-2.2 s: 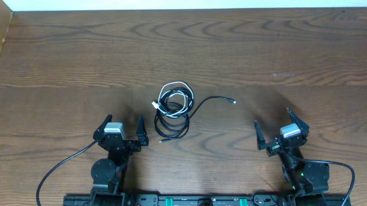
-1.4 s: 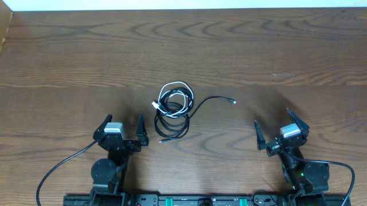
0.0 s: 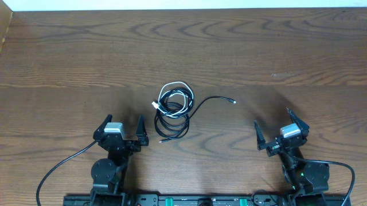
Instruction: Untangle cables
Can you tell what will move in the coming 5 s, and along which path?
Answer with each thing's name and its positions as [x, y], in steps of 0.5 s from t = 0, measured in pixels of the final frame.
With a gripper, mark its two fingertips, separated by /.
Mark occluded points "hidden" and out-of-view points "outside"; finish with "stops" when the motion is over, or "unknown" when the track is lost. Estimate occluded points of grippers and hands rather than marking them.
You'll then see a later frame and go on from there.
robot's left gripper: [112, 115]/[141, 116] [112, 115]/[141, 116] [112, 115]/[141, 116] [112, 115]/[141, 116] [109, 117]/[139, 117] [105, 113]/[138, 112] [130, 96]/[152, 93] [155, 86]/[163, 83] [171, 86]/[182, 78] [181, 84]/[192, 78] [195, 86]/[200, 84]

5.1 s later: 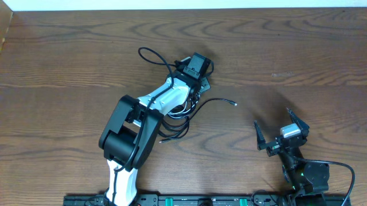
white cable: [178, 102] [186, 78] [185, 66] [149, 101] [172, 94] [174, 104] [177, 108] [189, 108] [202, 110] [202, 112] [202, 113]
black cable: [180, 114] [191, 90] [192, 78] [149, 113] [166, 109] [169, 110] [171, 110] [180, 111] [195, 114] stops
robot's left gripper: [197, 85]/[199, 84] [201, 60]/[202, 59] [159, 21]/[160, 21] [146, 66]/[147, 65] [170, 66]/[170, 65] [168, 102]/[168, 102] [174, 108]/[175, 108] [221, 83]/[221, 83] [204, 108]/[205, 108] [203, 113]/[204, 113] [204, 112]/[205, 112]

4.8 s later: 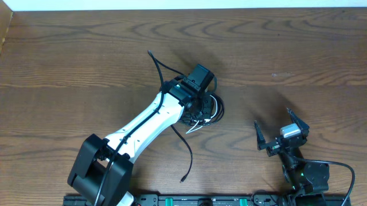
robot's left gripper: [203, 112]/[204, 113] [204, 112]/[205, 112] [204, 112]/[205, 112] [206, 108]/[207, 108] [206, 108]/[207, 108] [200, 103]/[201, 102] [206, 88]/[206, 87] [206, 82]/[206, 81] [204, 82]/[204, 81] [212, 84]/[212, 83] [217, 83]/[218, 82]
robot's right gripper: [256, 122]/[287, 111] [256, 122]/[287, 111] [256, 122]/[287, 111] [256, 122]/[287, 111] [256, 122]/[287, 111] [260, 117]/[293, 106] [261, 115]/[292, 103] [241, 90]/[263, 77] [226, 92]/[238, 88] [209, 96]/[218, 92] [205, 94]/[212, 92]

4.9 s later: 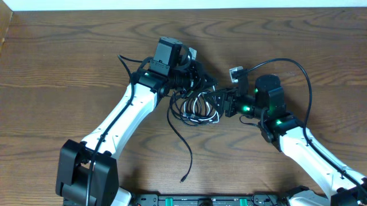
white cable: [202, 108] [206, 105] [209, 103] [214, 102] [220, 103] [228, 106] [234, 106] [235, 106] stops
black cable: [196, 114] [196, 114] [196, 114] [197, 113] [199, 112] [203, 112] stops
robot's left gripper: [216, 82]/[217, 81] [220, 85]/[221, 84] [190, 95]/[209, 82] [169, 104]/[189, 97] [166, 110]/[176, 107] [165, 112]/[177, 108] [184, 101]/[198, 98] [195, 106]/[209, 104] [192, 106]/[205, 104] [196, 103]/[203, 102] [199, 103]/[208, 102]
robot's right gripper: [205, 95]/[212, 93] [208, 93]/[208, 93] [221, 90]/[221, 90] [240, 87]/[240, 87] [252, 87]/[252, 87] [268, 95]/[268, 95] [279, 100]/[279, 100] [285, 100]/[285, 100] [286, 94]/[286, 94] [281, 94]/[281, 94] [280, 94]/[280, 94]

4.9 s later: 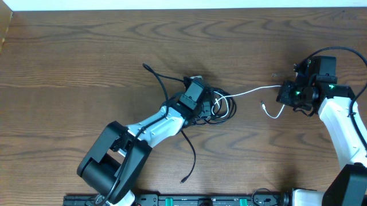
white cable: [235, 103] [231, 104] [227, 105] [224, 106] [227, 107] [229, 109] [226, 121] [225, 124] [225, 124] [222, 123] [213, 117]
black cable: [205, 112] [200, 114] [194, 116] [189, 117] [190, 118] stops
robot's left gripper: [199, 103]/[208, 103] [201, 103]/[202, 103] [195, 99]/[196, 99] [148, 107]/[149, 107] [135, 111]/[136, 111] [170, 114]/[171, 114] [175, 113]/[176, 113] stops
robot's right gripper: [280, 94]/[280, 94] [280, 94]/[280, 94] [282, 83]/[282, 83] [293, 83]/[293, 83] [313, 86]/[313, 86] [291, 88]/[298, 93] [255, 90]/[274, 94] [215, 108]/[229, 104] [198, 123]/[209, 116] [198, 120]/[202, 117] [198, 118]/[198, 118]

